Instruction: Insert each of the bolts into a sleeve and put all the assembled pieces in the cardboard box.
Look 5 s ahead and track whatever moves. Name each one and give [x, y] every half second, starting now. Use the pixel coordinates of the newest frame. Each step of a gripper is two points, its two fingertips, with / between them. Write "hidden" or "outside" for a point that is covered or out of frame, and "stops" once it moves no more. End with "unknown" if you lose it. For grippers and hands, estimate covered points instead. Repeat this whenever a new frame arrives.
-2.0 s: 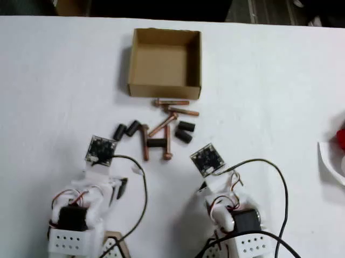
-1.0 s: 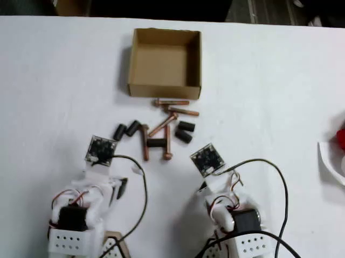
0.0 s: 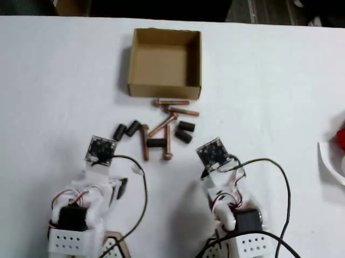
left gripper: [119, 180]/[127, 179] [119, 180]/[127, 179] [119, 180]/[127, 179] [111, 171]/[124, 169] [102, 159]/[120, 157] [92, 147]/[117, 144] [91, 145]/[116, 142] [93, 145]/[118, 142] [97, 145]/[122, 145] [120, 134]/[143, 135] [135, 133]/[156, 137]
right gripper: [202, 177]/[208, 172] [194, 150]/[209, 143] [180, 137]/[195, 126] [177, 137]/[191, 125] [178, 140]/[190, 127] [178, 142]/[189, 129] [182, 140]/[189, 129] [190, 135]/[196, 126] [201, 134]/[209, 128] [215, 134]/[224, 131] [224, 133]/[233, 130]

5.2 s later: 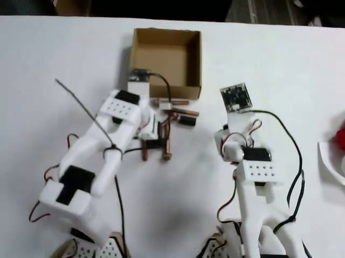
copper bolt: [144, 142] [143, 142] [141, 142] [139, 138] [136, 135] [136, 128] [143, 112] [160, 78] [178, 78] [196, 78] [205, 77]
black sleeve: hidden hidden hidden hidden hidden hidden hidden [218, 125] [213, 114] [208, 102] hidden
copper bolt: [162, 125] [161, 125] [159, 125] [157, 126] [155, 126] [155, 126] [155, 126] [155, 126] hidden hidden hidden
left gripper: [136, 138]/[156, 142] [134, 136]/[152, 139] [133, 135]/[146, 137] [132, 132]/[143, 133] [132, 129]/[140, 130] [133, 121]/[140, 122] [139, 105]/[147, 106] [155, 75]/[167, 76] [173, 73]/[186, 74] [191, 71]/[204, 72] [201, 68]/[214, 71]
right gripper: [225, 132]/[234, 130] [225, 134]/[234, 131] [224, 135]/[233, 133] [224, 135]/[233, 133] [224, 135]/[233, 133] [220, 139]/[229, 136] [216, 137]/[225, 135] [212, 125]/[223, 124] [208, 114]/[218, 112] [203, 102]/[213, 101] [205, 96]/[215, 95]

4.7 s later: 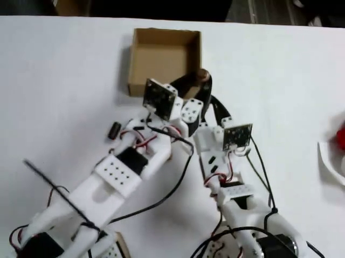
copper bolt: [201, 82] [208, 74] [208, 75] [206, 77] [205, 76] [205, 75] [203, 78] [201, 85] [207, 86] [206, 89] [204, 93]
left gripper: [197, 73]/[209, 76] [204, 64]/[217, 68] [204, 66]/[217, 69] [203, 67]/[215, 70] [202, 66]/[214, 69] [201, 65]/[213, 69] [200, 69]/[212, 73] [197, 78]/[209, 81] [203, 80]/[214, 83] [201, 80]/[226, 88] [195, 81]/[222, 88]

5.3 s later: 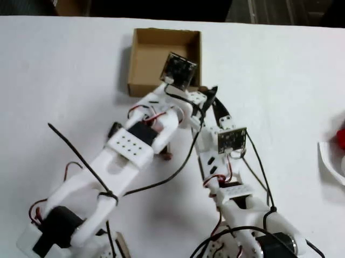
copper bolt: [203, 95] [210, 84] [201, 64] [189, 49] [181, 53] [178, 62] [178, 69] [178, 74] hidden hidden hidden
black sleeve: [204, 96] [210, 85] [201, 66] [190, 49] [182, 48] [180, 53] hidden hidden hidden [194, 71] [194, 71]
left gripper: [191, 82]/[217, 87] [165, 39]/[187, 45] [134, 77]/[156, 83] [110, 127]/[132, 132] [107, 131]/[127, 135] stops
right gripper: [201, 95]/[210, 94] [205, 83]/[216, 82] [196, 64]/[207, 64] [184, 48]/[195, 49] [177, 50]/[187, 50] [176, 57]/[186, 56] [176, 66]/[186, 64] [176, 71]/[187, 69] [175, 66]/[192, 62] [192, 63]/[210, 61] [186, 90]/[202, 84]

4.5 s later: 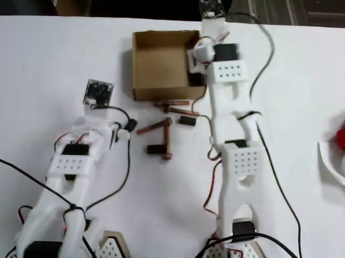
right gripper: [192, 63]/[210, 61] [186, 90]/[202, 84] [180, 118]/[194, 106] [180, 131]/[192, 118] [180, 129]/[191, 117] [181, 123]/[192, 112] [182, 125]/[195, 113] [184, 126]/[194, 114] [184, 127]/[192, 114] [184, 128]/[190, 114] [185, 126]/[190, 116]

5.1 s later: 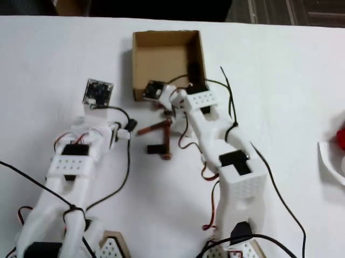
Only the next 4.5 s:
black sleeve: hidden hidden hidden [201, 103] [222, 110] [238, 112] [239, 115] stops
left gripper: [107, 131]/[127, 135] [107, 131]/[127, 135] [110, 128]/[128, 135] [113, 126]/[129, 135] [130, 124]/[142, 138] [144, 119]/[152, 136] [153, 118]/[159, 132] [160, 118]/[166, 131] [157, 120]/[162, 130] [155, 120]/[159, 130]
right gripper: [185, 126]/[190, 116] [187, 117]/[194, 109] [191, 113]/[199, 107] [195, 109]/[204, 105] [217, 113]/[228, 112] [232, 114]/[243, 115] [233, 116]/[244, 118] stops

